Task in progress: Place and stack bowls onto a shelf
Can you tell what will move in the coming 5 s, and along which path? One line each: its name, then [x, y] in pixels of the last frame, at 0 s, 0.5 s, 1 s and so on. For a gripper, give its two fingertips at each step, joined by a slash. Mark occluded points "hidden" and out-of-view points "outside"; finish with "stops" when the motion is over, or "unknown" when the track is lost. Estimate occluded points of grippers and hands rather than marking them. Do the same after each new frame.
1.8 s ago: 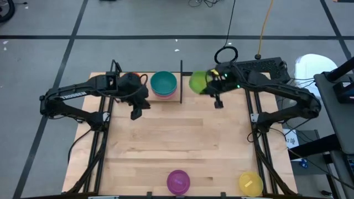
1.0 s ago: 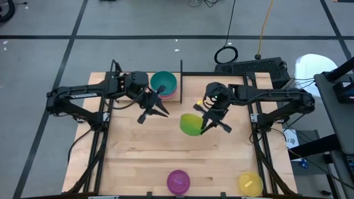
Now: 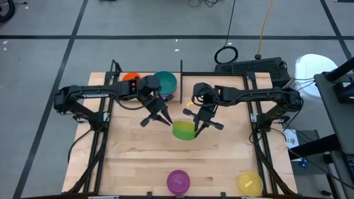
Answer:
green bowl: [184, 130] [183, 130] [183, 130] [184, 131] [184, 132] [184, 133] [183, 132] [182, 129] [180, 123] [169, 102] [147, 83]
robot's left gripper: [172, 124]/[170, 126] [173, 116]/[171, 118] [172, 119]/[170, 122] [173, 123]/[171, 125] [173, 127]/[171, 129] [172, 129]/[171, 130] [171, 129]/[171, 129] [170, 128]/[170, 128] [166, 123]/[166, 123] [160, 105]/[160, 105] [143, 90]/[143, 90]
robot's right gripper: [194, 136]/[194, 136] [194, 136]/[194, 136] [194, 136]/[194, 136] [194, 136]/[194, 136] [194, 135]/[194, 135] [194, 135]/[194, 135] [194, 133]/[193, 133] [193, 132]/[189, 130] [196, 125]/[191, 122] [198, 107]/[194, 102] [200, 101]/[197, 96]

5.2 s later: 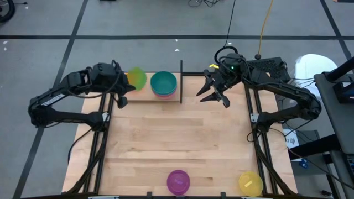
robot's left gripper: [136, 88]/[136, 88] [131, 82]/[131, 82] [132, 76]/[132, 76] [133, 78]/[133, 78] [135, 85]/[135, 85] [139, 85]/[140, 85] [143, 80]/[144, 81] [149, 111]/[149, 113] [155, 133]/[155, 135] [155, 142]/[155, 145] [161, 146]/[161, 149]
robot's right gripper: [200, 100]/[197, 95] [200, 99]/[197, 93] [199, 95]/[197, 90] [200, 95]/[197, 90] [200, 95]/[197, 90] [200, 95]/[197, 90] [200, 95]/[198, 90] [202, 92]/[201, 87] [206, 92]/[205, 86] [210, 91]/[209, 86] [209, 94]/[208, 89]

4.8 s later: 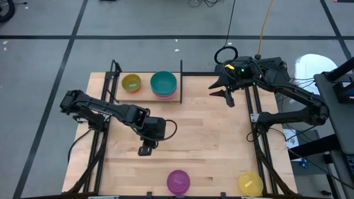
purple bowl: [178, 182] [178, 182] [178, 182] [178, 182] [178, 182] [178, 182] [177, 181] [171, 167] [160, 125] [142, 96] [131, 77]
robot's left gripper: [155, 146]/[155, 148] [164, 155]/[165, 158] [169, 172]/[169, 174] [169, 172]/[170, 174] [172, 171]/[172, 173] [172, 171]/[173, 174] [171, 170]/[171, 172] [168, 164]/[168, 164] [154, 122]/[154, 122] [127, 86]/[128, 86] [120, 74]/[121, 74]

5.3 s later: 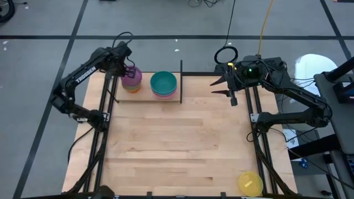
purple bowl: [131, 76] [131, 82] [133, 84] stops
yellow bowl: [251, 184] [251, 184] [251, 184] [251, 184] [251, 184] [251, 184] [251, 184] [251, 184] [251, 184] [248, 182] [243, 175]
robot's left gripper: [122, 74]/[122, 75] [122, 81]/[122, 81] [123, 81]/[126, 81] [135, 88]/[137, 88] [133, 90]/[135, 91] [130, 92]/[132, 92] stops
robot's right gripper: [211, 91]/[210, 85] [211, 91]/[210, 85] [211, 91]/[210, 85] [223, 98]/[223, 92] [244, 119]/[243, 115] [250, 138]/[249, 135] [250, 159]/[248, 156] [249, 171]/[247, 167] [248, 174]/[246, 170] [243, 178]/[241, 175] [241, 174]/[241, 174]

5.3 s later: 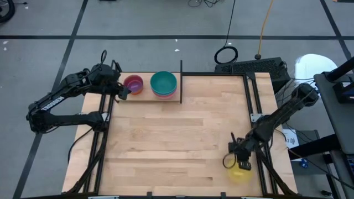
yellow bowl: [240, 171] [227, 142] [207, 120] [191, 111] [189, 112] [191, 114] [187, 103] stops
robot's left gripper: [129, 91]/[131, 92] [124, 82]/[126, 83] [125, 81]/[126, 83] [141, 95]/[142, 98] [168, 114]/[167, 118] [172, 118]/[171, 122] [173, 107]/[174, 110] [179, 104]/[181, 107] [179, 102]/[180, 105] stops
robot's right gripper: [238, 164]/[238, 164] [232, 136]/[232, 136] [207, 105]/[207, 105] [189, 97]/[189, 97] [188, 99]/[188, 99] [189, 101]/[189, 101] [189, 92]/[189, 92] stops

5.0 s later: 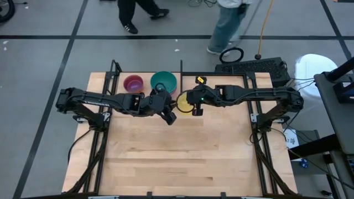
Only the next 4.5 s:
yellow bowl: [187, 104] [186, 104] [186, 104] [186, 104] [184, 103] [179, 99] [174, 96] [162, 90] [140, 81] [131, 78]
robot's left gripper: [176, 101]/[178, 104] [177, 102]/[179, 105] [176, 100]/[178, 103] [176, 99]/[178, 101] [176, 98]/[178, 100] [177, 98]/[177, 98] [177, 94]/[177, 95] [153, 79]/[153, 79] [125, 78]/[125, 78] [117, 75]/[117, 75]
robot's right gripper: [188, 93]/[188, 93] [186, 93]/[186, 93] [186, 93]/[186, 93] [185, 93]/[185, 93] [184, 95]/[184, 95] [183, 97]/[183, 97] [181, 94]/[182, 90] [198, 78]/[200, 73] [207, 74]/[210, 68] [207, 74]/[209, 68]

